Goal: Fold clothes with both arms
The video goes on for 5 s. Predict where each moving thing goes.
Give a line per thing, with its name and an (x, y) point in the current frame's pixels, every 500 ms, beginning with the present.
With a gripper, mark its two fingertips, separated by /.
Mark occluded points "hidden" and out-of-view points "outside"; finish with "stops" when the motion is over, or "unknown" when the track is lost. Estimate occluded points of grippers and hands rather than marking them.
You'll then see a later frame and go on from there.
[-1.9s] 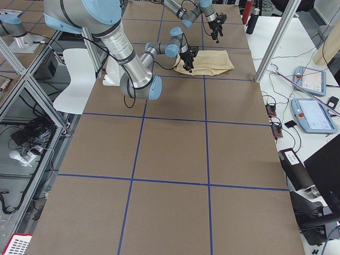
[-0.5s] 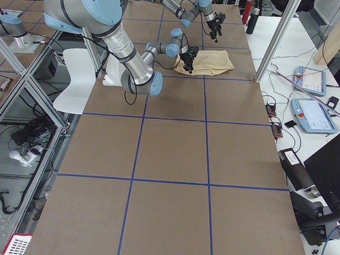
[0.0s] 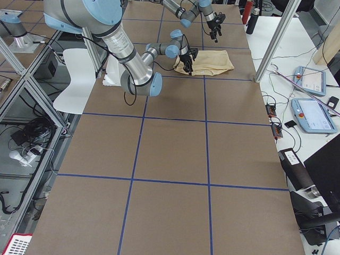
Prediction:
pale yellow garment: (205, 63) (204, 63) (203, 64) (198, 68) (190, 75) (189, 76) stops
robot's right gripper: (192, 72)/(190, 75) (192, 72)/(191, 75) (191, 74)/(191, 74) (185, 82)/(185, 82) (173, 84)/(173, 84) (177, 79)/(176, 84) (189, 73)/(187, 80) (190, 77)/(189, 83) (190, 79)/(190, 83) (189, 83)/(189, 84) (188, 90)/(188, 91)

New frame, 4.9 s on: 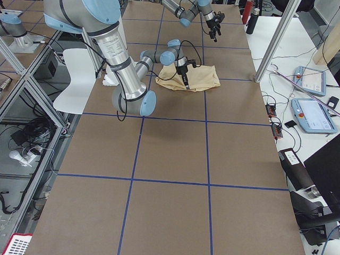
robot's left gripper: (220, 36)/(216, 42) (220, 36)/(216, 43) (214, 36)/(211, 41) (191, 43)/(189, 46) (176, 54)/(176, 58) (171, 61)/(170, 63) (169, 62)/(168, 64) (166, 63)/(166, 65) stops
robot's right gripper: (188, 89)/(188, 89) (189, 82)/(190, 87) (185, 71)/(185, 80) (178, 70)/(176, 80) (176, 70)/(174, 80) (176, 70)/(174, 80) (176, 70)/(174, 80) (176, 70)/(173, 80) (176, 70)/(173, 80) (175, 70)/(173, 80) (169, 71)/(166, 80)

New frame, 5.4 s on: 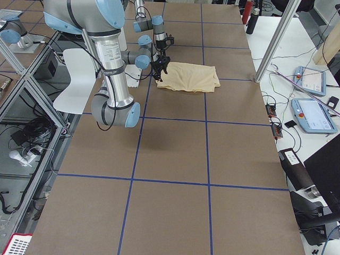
robot's right gripper: (166, 74)/(162, 82) (164, 77)/(159, 83) (162, 79)/(158, 84) (162, 79)/(157, 84) (162, 79)/(158, 83) (161, 80)/(159, 82) (160, 81)/(160, 81) (161, 79)/(161, 79) (161, 79)/(157, 84) stops

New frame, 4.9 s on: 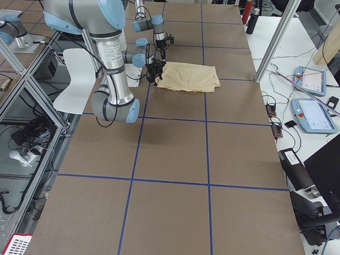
pale yellow garment: (189, 77) (189, 77) (189, 77) (189, 77) (189, 76) (189, 76) (186, 75) (184, 74) (183, 73) (189, 72) (195, 72)
robot's left gripper: (165, 64)/(165, 64) (165, 64)/(165, 64) (165, 63)/(165, 63) (165, 63)/(165, 63) (165, 63)/(165, 63) (164, 62)/(164, 62) (160, 52)/(160, 52) (158, 48)/(158, 48) (164, 48)/(164, 48) (187, 49)/(187, 49) (206, 49)/(206, 49)
robot's right gripper: (161, 79)/(155, 86) (161, 80)/(157, 85) (161, 80)/(157, 84) (162, 79)/(158, 83) (161, 78)/(160, 79) (162, 77)/(162, 77) (161, 73)/(161, 73) (153, 64)/(153, 64) (165, 66)/(165, 66) (187, 70)/(187, 70) (203, 72)/(203, 72)

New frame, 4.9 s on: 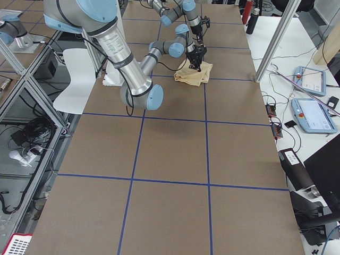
robot's left gripper: (203, 48)/(203, 48) (212, 55)/(212, 55) (215, 52)/(214, 56) (214, 49)/(213, 55) (211, 32)/(207, 38) (209, 5)/(203, 11) outside outside outside outside outside
robot's right gripper: (199, 72)/(199, 72) (207, 76)/(207, 76) (211, 73)/(208, 79) (211, 70)/(207, 79) (207, 83)/(204, 92) (194, 122)/(195, 136) (166, 152)/(167, 169) (165, 152)/(166, 170) (167, 151)/(167, 169) stops

